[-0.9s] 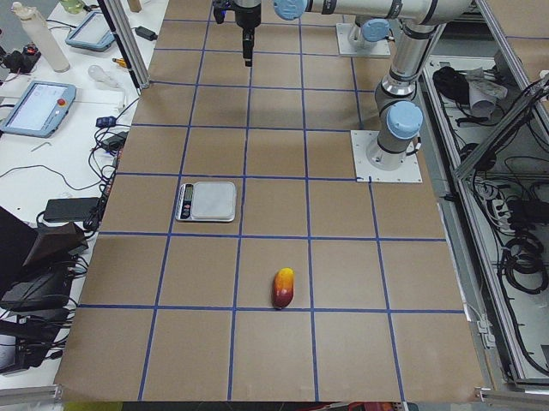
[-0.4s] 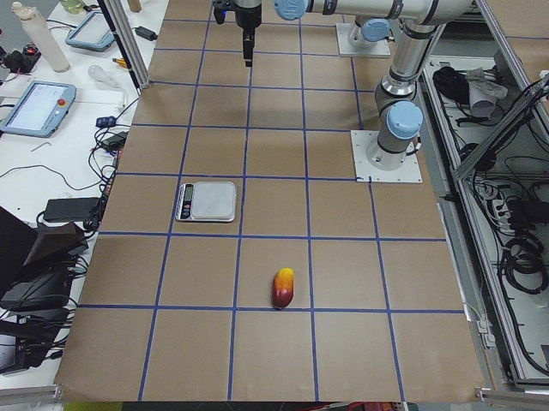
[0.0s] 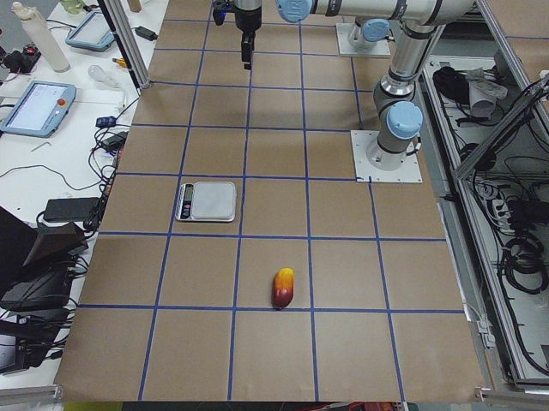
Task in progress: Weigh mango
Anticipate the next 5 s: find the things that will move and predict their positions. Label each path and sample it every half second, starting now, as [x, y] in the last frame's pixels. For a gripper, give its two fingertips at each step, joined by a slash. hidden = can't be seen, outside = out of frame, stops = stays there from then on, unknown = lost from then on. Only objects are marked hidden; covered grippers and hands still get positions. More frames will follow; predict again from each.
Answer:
red and yellow mango: [283, 288] [283, 288] [283, 288] [283, 288] [283, 288] [283, 288] [283, 288] [283, 288] [283, 288] [283, 288] [269, 278]
black two-finger gripper: [247, 69]/[250, 55] [253, 110]/[264, 93] [258, 151]/[278, 132] [262, 198]/[290, 180] [262, 246]/[296, 235] [262, 266]/[297, 260] [262, 287]/[298, 286] [265, 289]/[297, 289] [268, 290]/[296, 290] [272, 291]/[294, 291] [258, 281]/[281, 282]

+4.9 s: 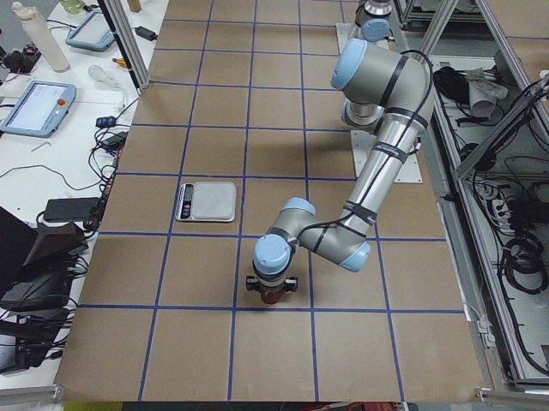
red and yellow mango: [273, 283] [246, 248] [219, 212] [203, 191] [206, 192] stops
black two-finger gripper: [262, 286]/[285, 287] [235, 250]/[257, 250] [208, 214]/[229, 214] [193, 194]/[214, 193] [194, 197]/[218, 195] [195, 200]/[222, 198] [199, 184]/[228, 178] [211, 160]/[238, 149] [236, 129]/[256, 113] [255, 97]/[265, 78] [260, 77]/[263, 61]

